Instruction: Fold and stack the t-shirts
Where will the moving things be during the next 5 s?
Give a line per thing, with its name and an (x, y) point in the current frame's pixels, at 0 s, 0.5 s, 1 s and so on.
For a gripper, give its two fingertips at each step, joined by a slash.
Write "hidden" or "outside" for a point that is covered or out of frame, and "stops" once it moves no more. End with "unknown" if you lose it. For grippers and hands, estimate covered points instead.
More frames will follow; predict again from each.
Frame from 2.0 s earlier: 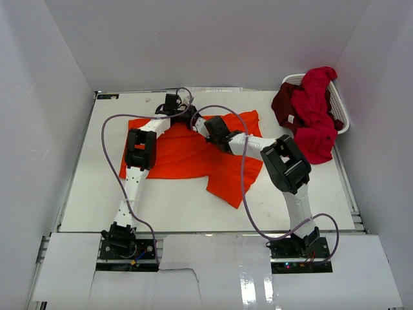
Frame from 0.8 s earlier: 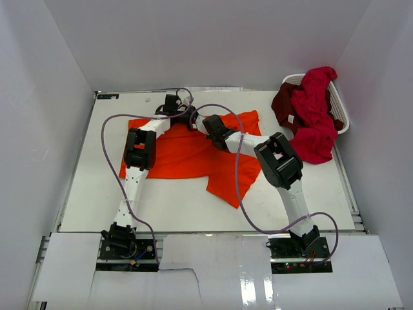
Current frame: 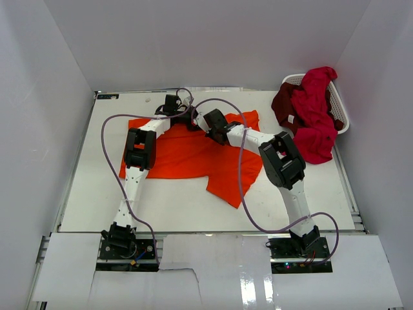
robot's right gripper: (224, 137)/(224, 137) (222, 137)/(222, 137) (213, 134)/(213, 134) (208, 145)/(213, 141) (239, 126)/(245, 124) (250, 116)/(257, 117) (253, 116)/(260, 117) (251, 119)/(254, 119) (260, 120)/(260, 120) (261, 119)/(266, 121) (253, 122)/(261, 123)

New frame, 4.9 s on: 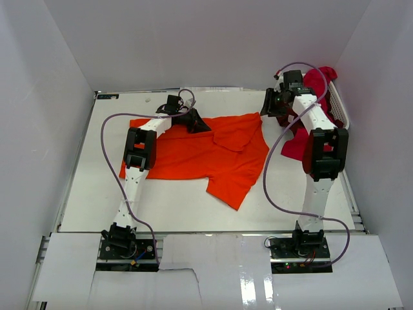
robot's left gripper: (211, 131)/(211, 131) (211, 131)/(211, 131) (210, 131)/(211, 131) (210, 131)/(210, 131) (209, 131)/(210, 131) (209, 131)/(209, 131) (209, 131)/(209, 131) (209, 131)/(209, 131) (204, 122)/(207, 117) (175, 117)/(177, 115) (165, 132)/(166, 131)
robot's right gripper: (260, 115)/(267, 116) (244, 149)/(251, 150) (238, 147)/(244, 148) (236, 149)/(242, 150) (239, 151)/(239, 151) (242, 153)/(242, 153) (249, 156)/(249, 156) (249, 154)/(255, 155) (249, 117)/(256, 118) (248, 118)/(249, 118) (254, 119)/(254, 120)

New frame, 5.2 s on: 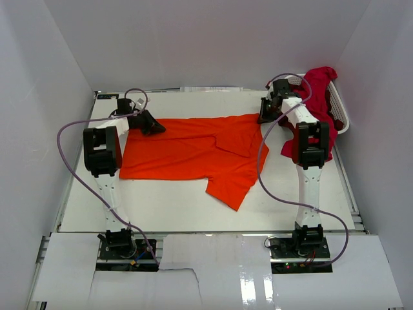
orange t-shirt: (200, 154) (200, 151) (201, 145) stops
robot's left gripper: (164, 130)/(165, 129) (163, 127)/(164, 126) (163, 121)/(164, 120) (139, 86)/(144, 82) (134, 151)/(139, 145) (128, 163)/(132, 155) (124, 169)/(126, 158) (122, 170)/(123, 158) stops
robot's right gripper: (258, 123)/(258, 123) (258, 119)/(259, 120) (257, 115)/(260, 115) (267, 83)/(274, 83) (240, 136)/(248, 131) (240, 183)/(248, 177) (236, 207)/(246, 198) (231, 207)/(241, 198) (228, 201)/(236, 194) (230, 196)/(234, 193) (230, 197)/(232, 195)

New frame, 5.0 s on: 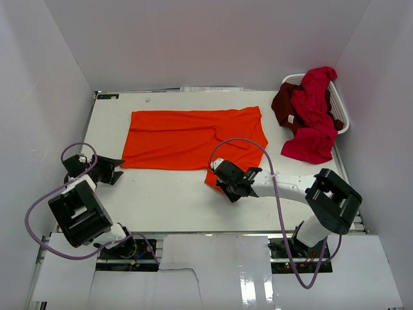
orange t-shirt: (201, 145) (201, 145) (201, 145) (201, 145) (201, 145) (200, 144) (200, 143) (199, 142) (199, 140) (198, 137) (198, 134)
robot's left gripper: (122, 171)/(123, 161) (119, 174)/(121, 164) (115, 172)/(116, 162) (119, 168)/(121, 159) (121, 166)/(122, 161) (123, 164)/(123, 164) (128, 160)/(128, 160) (126, 151)/(126, 151) (128, 148)/(128, 148) stops
robot's right gripper: (230, 197)/(232, 195) (230, 197)/(232, 195) (230, 197)/(232, 195) (230, 197)/(233, 195) (231, 197)/(234, 195) (234, 196)/(234, 196) (234, 189)/(234, 189) (238, 172)/(238, 172) (240, 155)/(240, 155) (239, 133)/(239, 133) (249, 129)/(249, 129)

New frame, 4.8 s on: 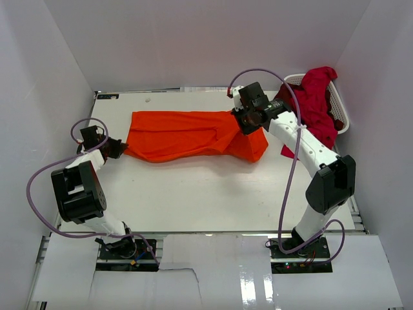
orange t-shirt: (198, 135) (198, 132) (197, 132) (197, 131) (197, 131) (197, 130) (197, 130) (197, 129) stops
robot's left gripper: (127, 145)/(127, 145) (127, 143)/(127, 143) (123, 131)/(123, 131) (123, 129)/(123, 129) (123, 126)/(123, 126) (126, 122)/(126, 122) (127, 120)/(127, 120) (128, 123)/(128, 123) (130, 124)/(130, 124) (130, 118)/(130, 118) (131, 117)/(131, 117)
robot's right gripper: (243, 131)/(243, 131) (254, 130)/(254, 130) (252, 128)/(252, 128) (247, 123)/(247, 123) (247, 121)/(247, 121) (250, 120)/(250, 120) (248, 117)/(248, 117) (247, 113)/(247, 113) (246, 113)/(246, 113) (246, 116)/(246, 116) (244, 113)/(247, 112)

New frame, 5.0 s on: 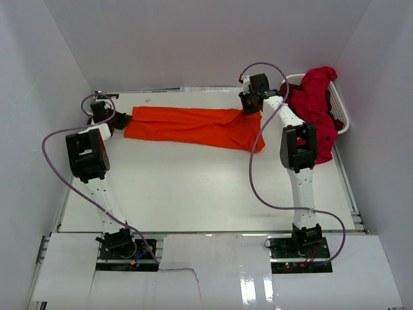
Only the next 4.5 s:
robot's left gripper: (131, 117)/(131, 117) (131, 118)/(132, 115) (131, 113)/(132, 109) (144, 124)/(148, 116) (145, 120)/(149, 113) (147, 128)/(150, 124) stops
robot's right gripper: (245, 113)/(246, 112) (243, 117)/(248, 116) (242, 116)/(250, 114) (243, 116)/(253, 115) (242, 142)/(252, 142) (248, 142)/(257, 143) (248, 146)/(254, 146) (254, 150)/(254, 150) (261, 153)/(261, 153) (265, 156)/(265, 156)

